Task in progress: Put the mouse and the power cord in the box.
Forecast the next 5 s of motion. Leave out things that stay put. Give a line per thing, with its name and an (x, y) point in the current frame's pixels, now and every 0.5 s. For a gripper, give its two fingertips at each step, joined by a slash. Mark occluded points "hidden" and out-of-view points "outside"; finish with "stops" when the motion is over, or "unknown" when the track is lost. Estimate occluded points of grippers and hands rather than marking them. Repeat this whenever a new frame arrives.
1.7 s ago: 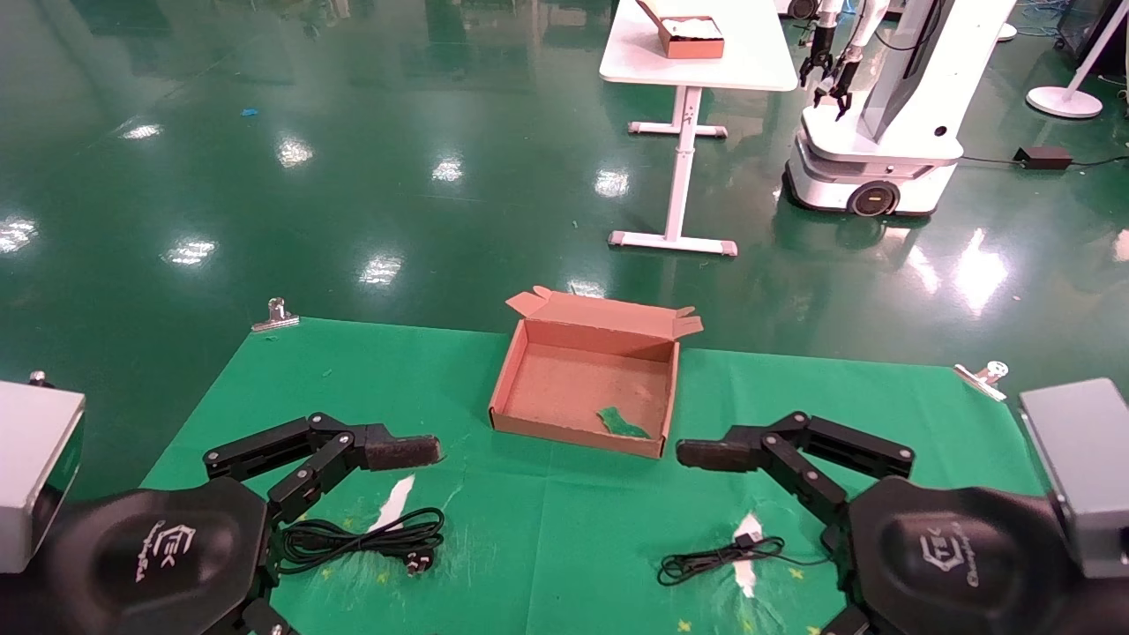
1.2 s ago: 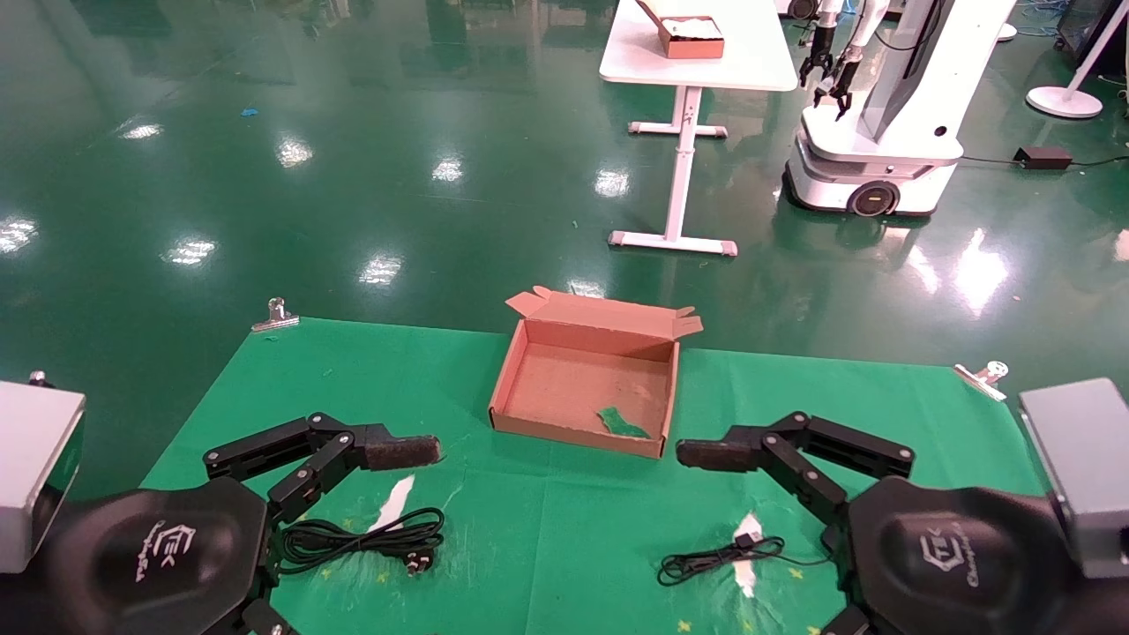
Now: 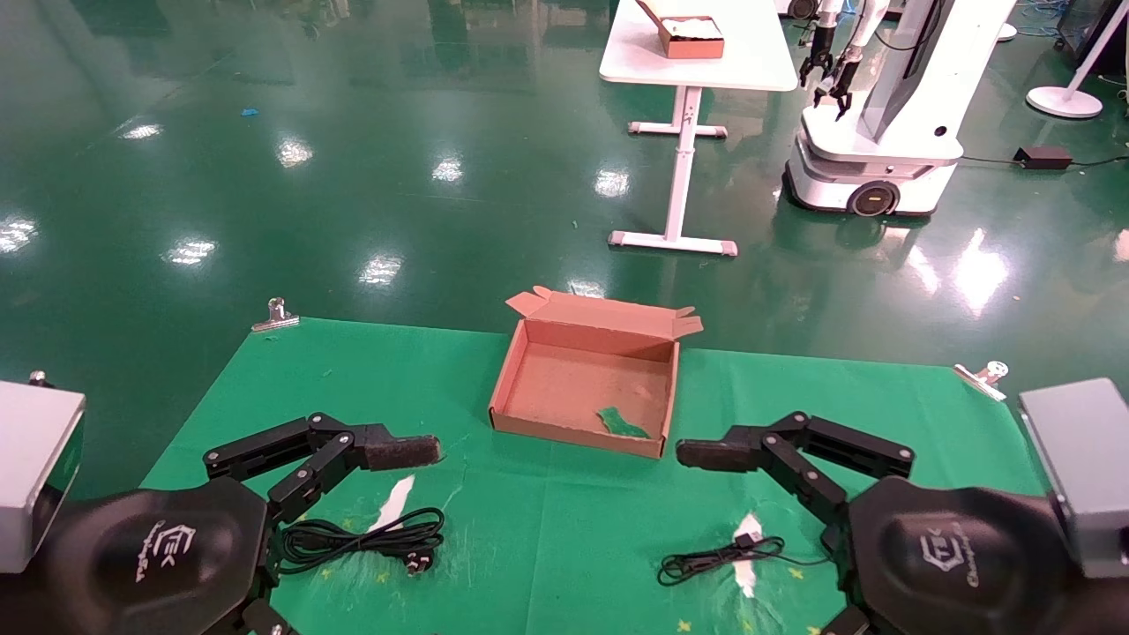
robot's left gripper: (426, 629)/(424, 474) (426, 629)/(424, 474) (427, 633)/(425, 477) outside/(421, 536) (381, 631)/(395, 538) (354, 593)/(372, 517) (325, 568)/(344, 498) (330, 559)/(347, 492) stops
robot's right gripper: (688, 605)/(697, 455) (688, 605)/(697, 455) (689, 608)/(698, 457) outside/(727, 514) (788, 617)/(786, 519) (796, 599)/(780, 517) (793, 606)/(770, 528) (770, 592)/(749, 519) (738, 574)/(720, 503) (733, 569)/(717, 499) (730, 564)/(716, 504)

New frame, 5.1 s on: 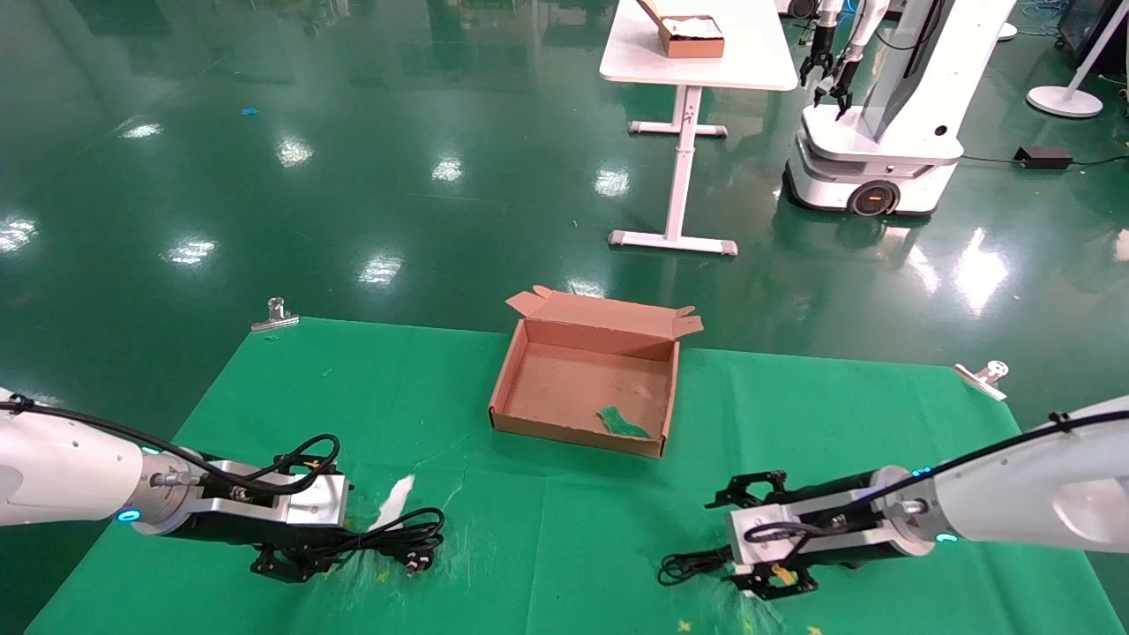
black wired mouse: (859, 533) (859, 533) (857, 530) (845, 478) (657, 372) (616, 398) (620, 413) stops
bundled black power cord: (358, 542) (362, 542) (360, 536) (374, 388) (465, 168) (476, 212) (525, 281) (571, 310) (613, 333) (595, 353) (562, 373)
robot's left gripper: (332, 555)/(345, 497) (338, 544)/(345, 510) (341, 530)/(343, 519) (370, 395)/(369, 389) (442, 187)/(439, 181) (452, 235)/(449, 229) (495, 296)/(494, 290) (558, 351)/(558, 345) (584, 335)/(583, 328) (598, 362)/(595, 345) (609, 431)/(594, 386)
robot's right gripper: (728, 563)/(716, 505) (722, 550)/(715, 520) (718, 530)/(716, 521) (745, 376)/(745, 371) (633, 267)/(633, 262) (597, 334)/(598, 330) (625, 314)/(627, 304) (689, 209)/(695, 170) (753, 196)/(765, 114) (762, 239)/(775, 139) (728, 302)/(748, 199)

